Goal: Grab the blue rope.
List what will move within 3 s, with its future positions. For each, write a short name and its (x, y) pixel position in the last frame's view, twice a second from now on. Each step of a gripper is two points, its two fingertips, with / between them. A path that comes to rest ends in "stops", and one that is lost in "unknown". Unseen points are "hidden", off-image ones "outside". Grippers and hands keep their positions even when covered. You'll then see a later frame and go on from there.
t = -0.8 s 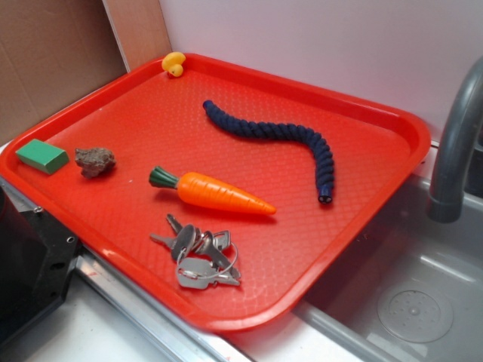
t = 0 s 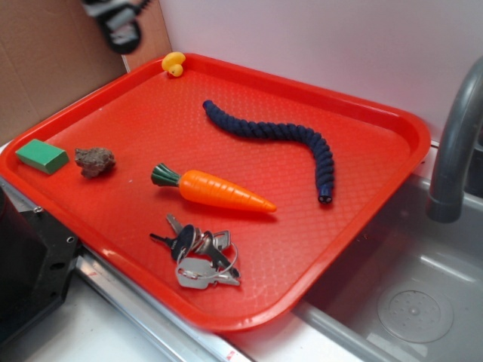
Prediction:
blue rope: (281, 133) (281, 133) (281, 133) (282, 133) (275, 133) (201, 82) (91, 0)
robot's right gripper: (148, 9)/(167, 35) (257, 60)/(262, 92) (276, 102)/(278, 135) (280, 115)/(282, 141) (277, 121)/(278, 135) (180, 43)/(190, 53) outside

